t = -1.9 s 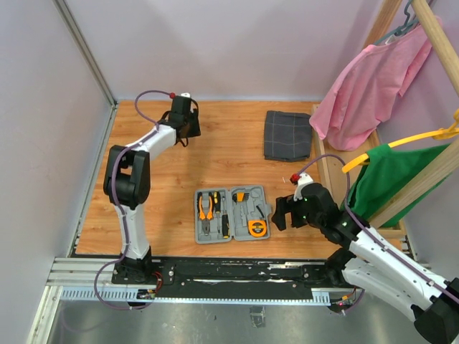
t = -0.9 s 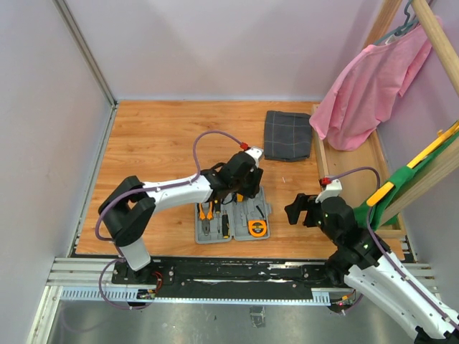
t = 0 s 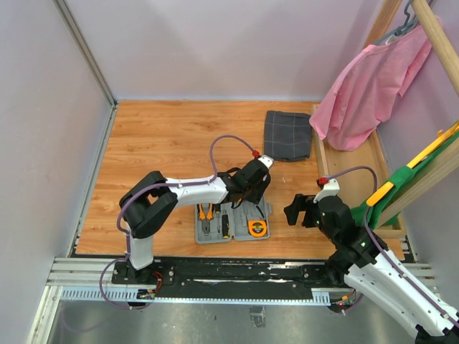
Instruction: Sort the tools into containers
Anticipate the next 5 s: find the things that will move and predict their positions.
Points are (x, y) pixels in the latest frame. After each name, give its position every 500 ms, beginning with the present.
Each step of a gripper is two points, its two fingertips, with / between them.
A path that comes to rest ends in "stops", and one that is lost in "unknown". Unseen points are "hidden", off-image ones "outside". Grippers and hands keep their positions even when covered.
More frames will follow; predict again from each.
green shirt on yellow hanger: (410, 181) (410, 181) (410, 181) (406, 178) (399, 178) stops
robot's left gripper: (251, 191)/(260, 196) (252, 189)/(262, 195) (250, 188)/(263, 195) (251, 179)/(263, 185) (243, 187)/(248, 189) (254, 190)/(256, 191) stops
robot's right gripper: (286, 208)/(309, 207) (286, 209)/(308, 208) (285, 209)/(308, 208) (281, 211)/(305, 208) (273, 195)/(288, 193) (266, 190)/(270, 189) (266, 190)/(270, 189) (266, 190)/(270, 189) (263, 191)/(267, 190) (260, 188)/(261, 188) (259, 188)/(260, 187)

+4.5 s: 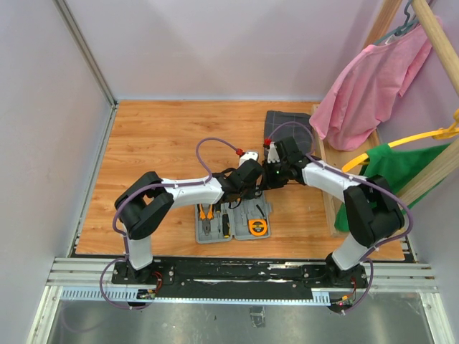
robot's left gripper: (251, 191)/(253, 191) (252, 191)/(253, 191) (252, 192)/(252, 192) (251, 193)/(252, 193) (252, 195)/(253, 195) (254, 196)/(254, 196) (256, 197)/(257, 197) (260, 197)/(260, 197) (257, 196)/(259, 197) (249, 195)/(255, 197) (240, 198)/(245, 199)

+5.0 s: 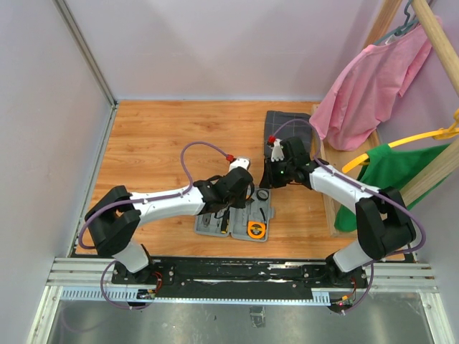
robot's left gripper: (239, 198)/(245, 199) (234, 201)/(240, 203) (235, 201)/(240, 203) (235, 201)/(240, 203) (235, 201)/(240, 202) (252, 193)/(258, 194) (252, 194)/(256, 195) (254, 192)/(258, 192) (257, 192)/(258, 192) stops
robot's right gripper: (260, 186)/(263, 185) (260, 191)/(262, 191) (258, 194)/(260, 193) (258, 195)/(260, 194) (262, 189)/(265, 188) (265, 190)/(267, 190) (265, 192)/(267, 191) stops

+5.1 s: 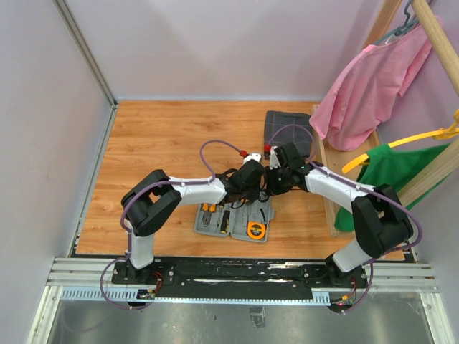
robot's left gripper: (258, 193)/(258, 194) (258, 193)/(258, 194) (258, 194)/(258, 194) (258, 194)/(258, 194) (255, 178)/(258, 179) (225, 182)/(229, 182) (201, 188)/(205, 188) (200, 192)/(204, 192) stops
robot's right gripper: (266, 193)/(268, 193) (265, 197)/(267, 197) (266, 198)/(267, 198) (266, 198)/(267, 198) (265, 190)/(268, 189) (256, 199)/(262, 197) (244, 196)/(250, 193) (243, 200)/(247, 198) (241, 201)/(245, 200) (240, 199)/(242, 198) (248, 195)/(250, 195)

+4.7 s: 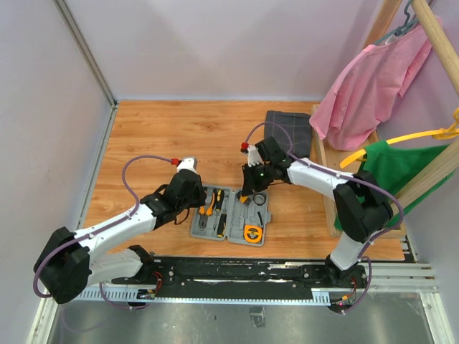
hex key set in orange holder: (243, 199) (247, 196) (247, 196) (246, 199) (245, 201) (244, 204) (241, 205) stops
robot's left gripper: (202, 195)/(206, 194) (200, 193)/(204, 193) (198, 195)/(202, 195) (198, 196)/(201, 196) (197, 199)/(200, 199) stops
robot's right gripper: (242, 195)/(244, 194) (250, 197)/(252, 196) (249, 192)/(251, 191) (250, 193)/(252, 192) (246, 196)/(248, 194) (241, 199)/(248, 195) (234, 199)/(241, 196) (236, 207)/(243, 203) (236, 204)/(245, 199) (239, 199)/(246, 196) (236, 207)/(251, 196)

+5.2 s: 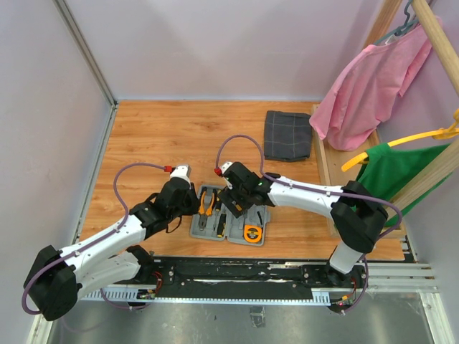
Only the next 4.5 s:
hex key set in orange holder: (238, 207) (237, 209) (236, 208) (237, 204) (239, 196) stops
robot's right gripper: (234, 210)/(250, 194) (236, 215)/(250, 197) (235, 213)/(249, 195) (236, 207)/(249, 189) (237, 198)/(250, 185) (231, 197)/(244, 188) (231, 199)/(245, 192) (231, 204)/(244, 196) (231, 208)/(243, 202) (234, 202)/(247, 195)

